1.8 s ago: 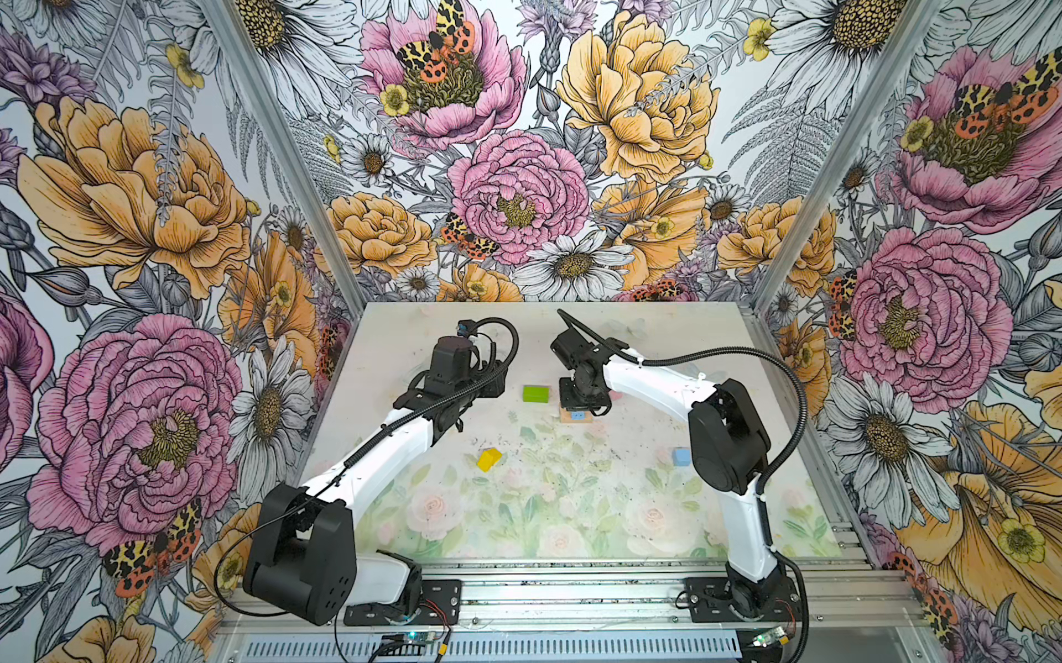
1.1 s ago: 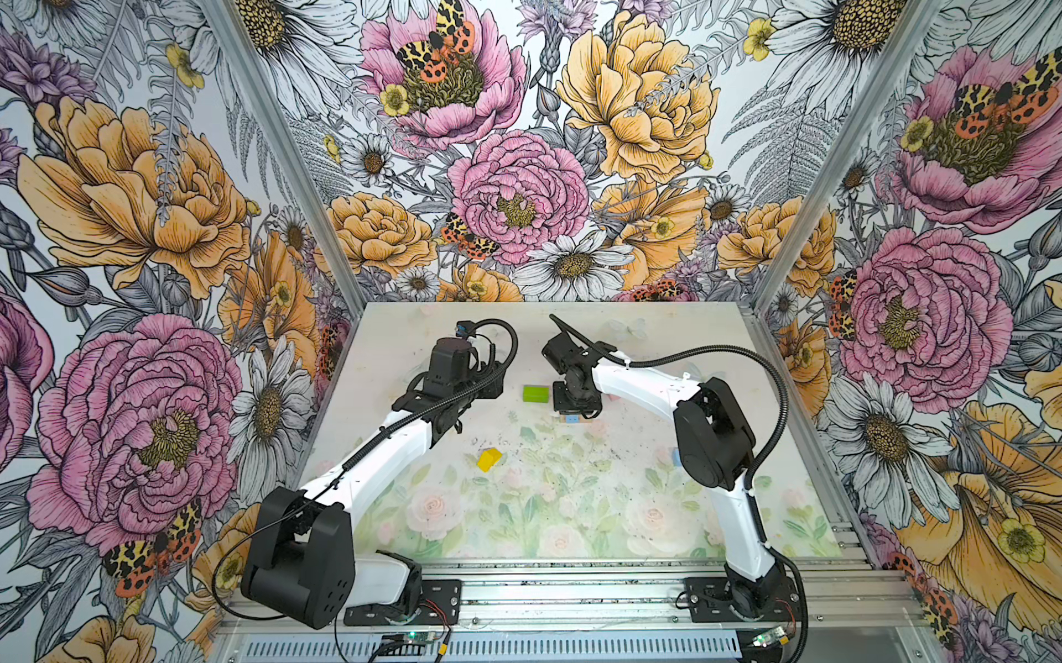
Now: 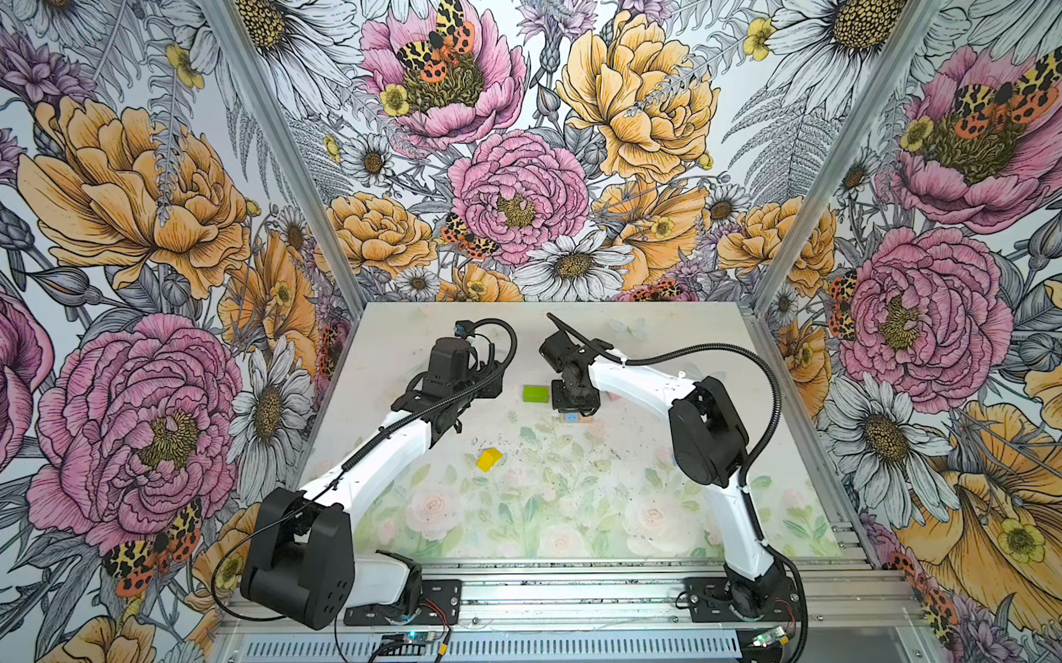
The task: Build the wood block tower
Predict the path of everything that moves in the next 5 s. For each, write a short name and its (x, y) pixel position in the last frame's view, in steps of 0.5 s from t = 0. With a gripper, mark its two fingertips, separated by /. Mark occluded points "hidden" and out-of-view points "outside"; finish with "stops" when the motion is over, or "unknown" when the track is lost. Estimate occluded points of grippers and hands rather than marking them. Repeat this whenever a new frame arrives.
right gripper: (563, 409)/(581, 409) (563, 411)/(579, 411) (563, 409)/(579, 409) (563, 409)/(579, 409) (561, 409)/(581, 409) (563, 399)/(585, 399) (608, 376)/(628, 376) (617, 376)/(637, 375) (615, 382)/(634, 380) (608, 388)/(628, 384) (603, 392)/(622, 386)

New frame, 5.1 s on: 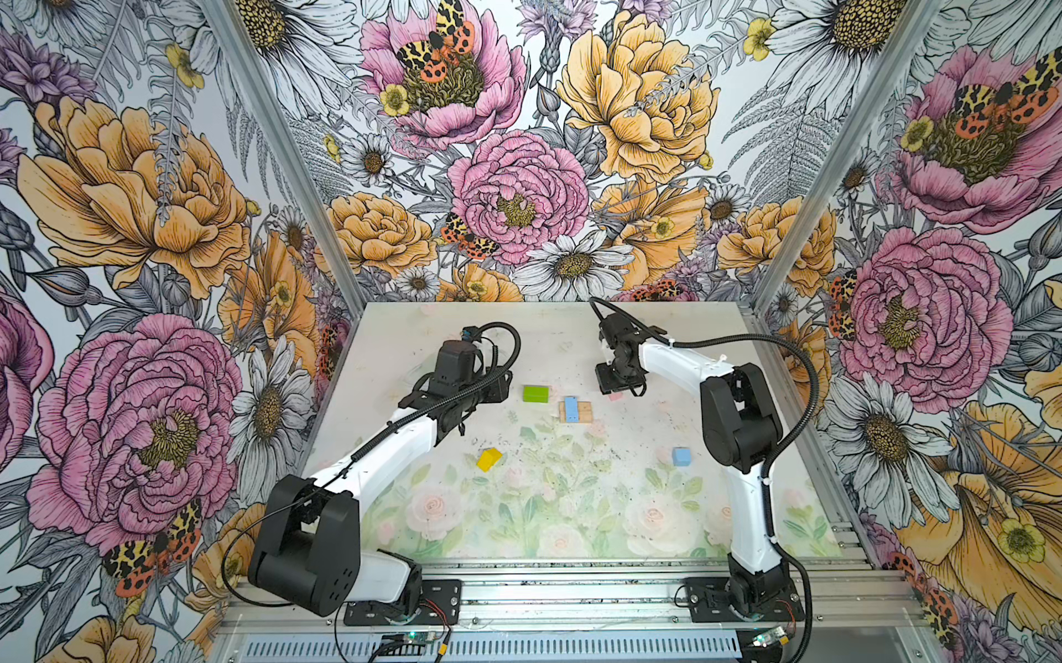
long pink block: (611, 388) (611, 388) (611, 388) (612, 390) (614, 394) (608, 399) (595, 405) (592, 408) stops
right gripper: (602, 393)/(621, 386) (601, 393)/(619, 386) (602, 392)/(619, 387) (604, 392)/(620, 390) (606, 396)/(622, 394) (599, 399)/(616, 399) (585, 405)/(603, 405) (584, 406)/(600, 406) stops

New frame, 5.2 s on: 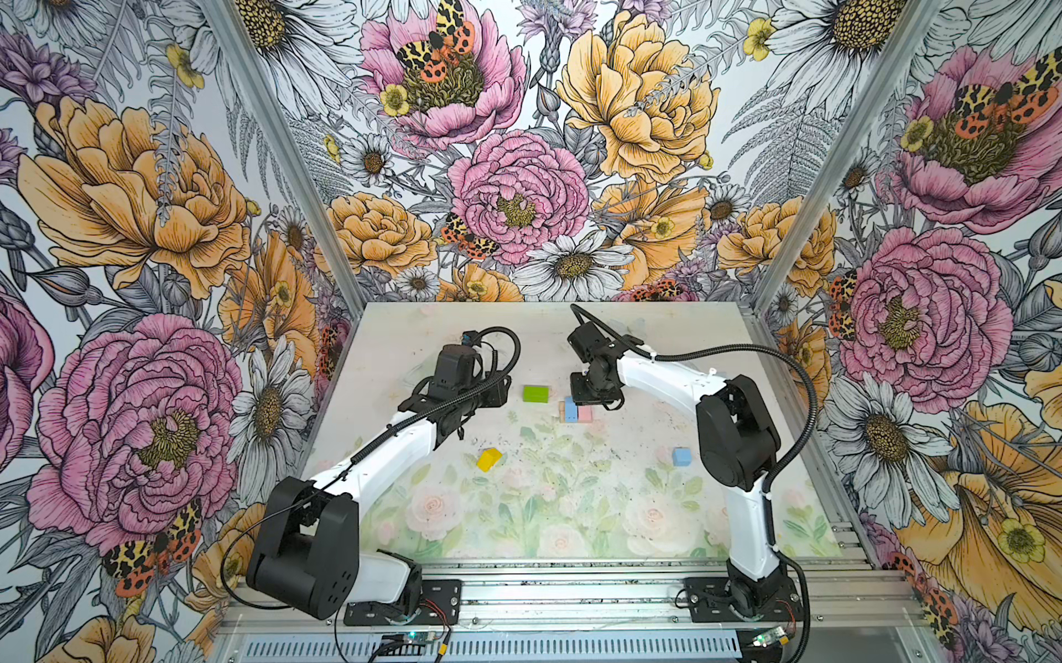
left gripper: (499, 404)/(504, 399) (521, 410)/(524, 404) (539, 413)/(541, 406) (549, 413)/(550, 406) (553, 413)/(555, 406) stops
right gripper: (577, 406)/(594, 406) (594, 398)/(603, 400) (600, 392)/(605, 395) (594, 392)/(598, 397) (593, 397)/(596, 402) stops

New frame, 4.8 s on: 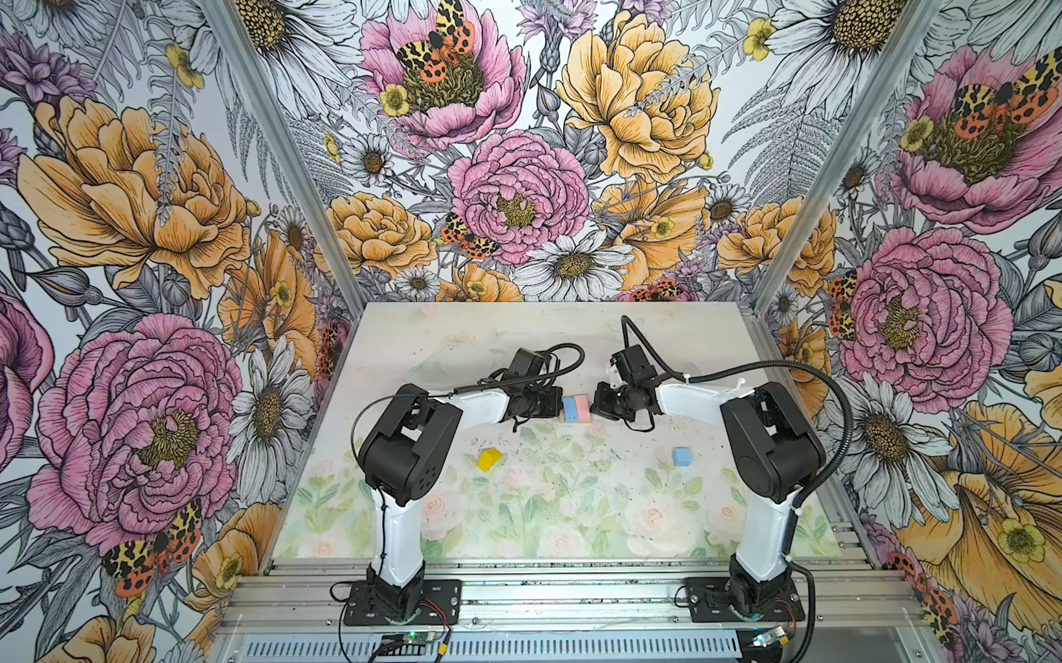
left gripper: (561, 411)/(563, 404) (562, 410)/(563, 403) (562, 409)/(563, 403) (561, 409)/(563, 403) (561, 409)/(563, 403) (561, 409)/(563, 403) (561, 409)/(562, 403) (551, 405)/(552, 398) (537, 398)/(539, 391) stops
right gripper: (591, 404)/(592, 409) (590, 404)/(591, 409) (589, 404)/(591, 409) (589, 405)/(591, 410) (589, 406)/(591, 411) (589, 406)/(591, 411) (589, 403)/(591, 408) (579, 416)/(582, 420) (569, 434)/(574, 437) stops

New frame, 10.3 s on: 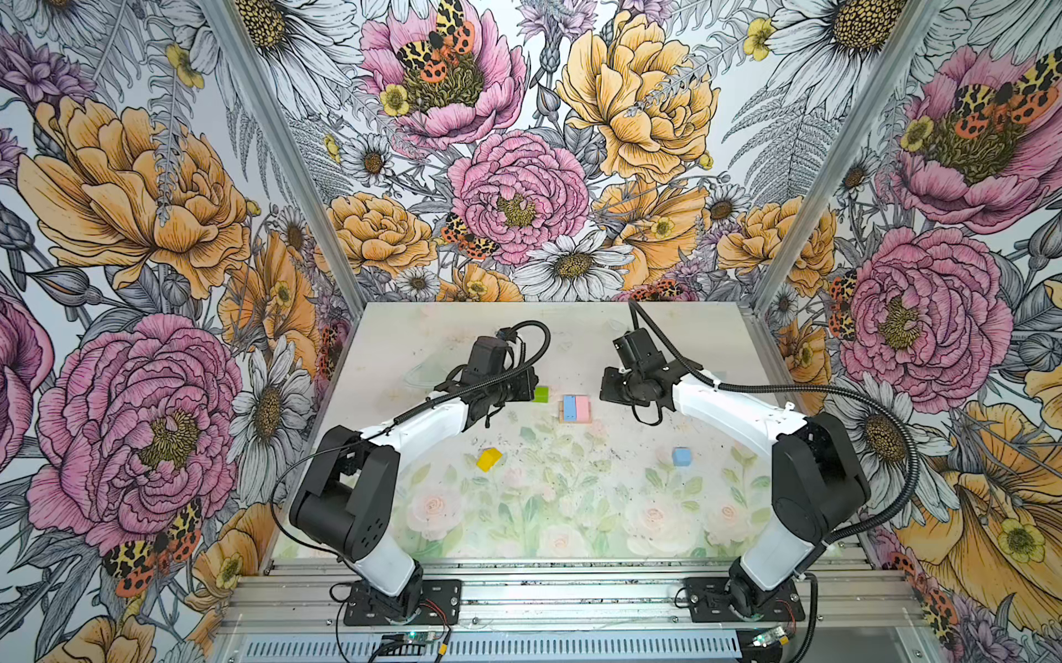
left gripper: (533, 399)/(534, 393) (540, 401)/(541, 394) (549, 402)/(550, 395) (556, 404)/(557, 397) (558, 406)/(558, 399) (558, 406)/(559, 399) (560, 406)/(560, 399) (561, 406)/(561, 399) (561, 406)/(561, 399) (553, 397)/(554, 390) (548, 391)/(549, 385)

